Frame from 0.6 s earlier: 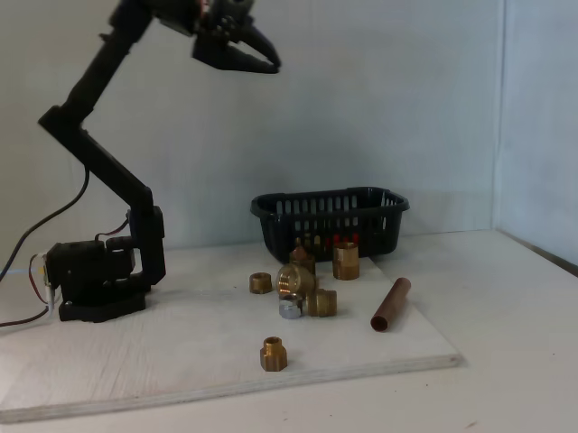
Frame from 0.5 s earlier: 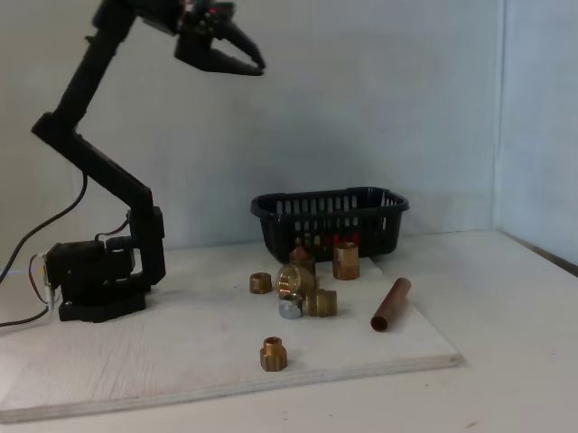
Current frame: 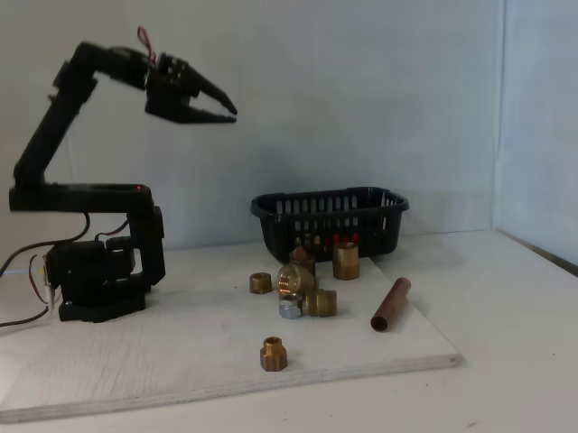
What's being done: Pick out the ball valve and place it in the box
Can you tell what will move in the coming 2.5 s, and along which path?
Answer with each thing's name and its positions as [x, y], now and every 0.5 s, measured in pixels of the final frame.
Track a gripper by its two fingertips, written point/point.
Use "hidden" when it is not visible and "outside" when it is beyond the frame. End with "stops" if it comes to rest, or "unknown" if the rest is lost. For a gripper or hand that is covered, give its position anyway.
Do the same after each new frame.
gripper: [239, 125]/[239, 125] [257, 190]/[257, 190] [278, 242]/[278, 242] [272, 254]/[272, 254] [261, 266]/[262, 266] [259, 267]/[260, 267]

